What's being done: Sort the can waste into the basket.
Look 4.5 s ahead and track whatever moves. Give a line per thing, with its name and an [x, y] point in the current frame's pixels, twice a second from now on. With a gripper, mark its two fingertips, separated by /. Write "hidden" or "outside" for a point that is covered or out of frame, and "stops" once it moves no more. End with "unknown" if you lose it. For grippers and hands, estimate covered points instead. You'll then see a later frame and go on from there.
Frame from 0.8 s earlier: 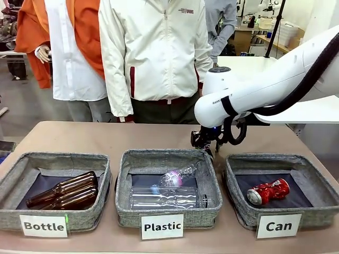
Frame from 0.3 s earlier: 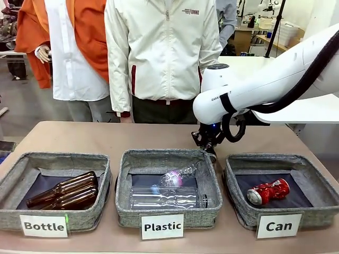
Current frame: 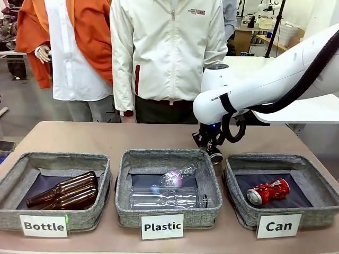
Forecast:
crushed black can: [212, 151] [213, 150] [228, 130] [262, 144] [289, 156] [292, 171] [300, 190] stops
crushed red can: [268, 192] [268, 192] [268, 192] [268, 192] [268, 192] [262, 187] [260, 185] [272, 194] stops
robot's right gripper: [208, 153]/[205, 153] [208, 150]/[207, 151] [218, 131]/[216, 131] [264, 165]/[263, 167] [276, 164]/[276, 166] [270, 163]/[270, 169] [269, 157]/[270, 172] [258, 152]/[255, 152] [280, 139]/[295, 114] [277, 138]/[292, 112]

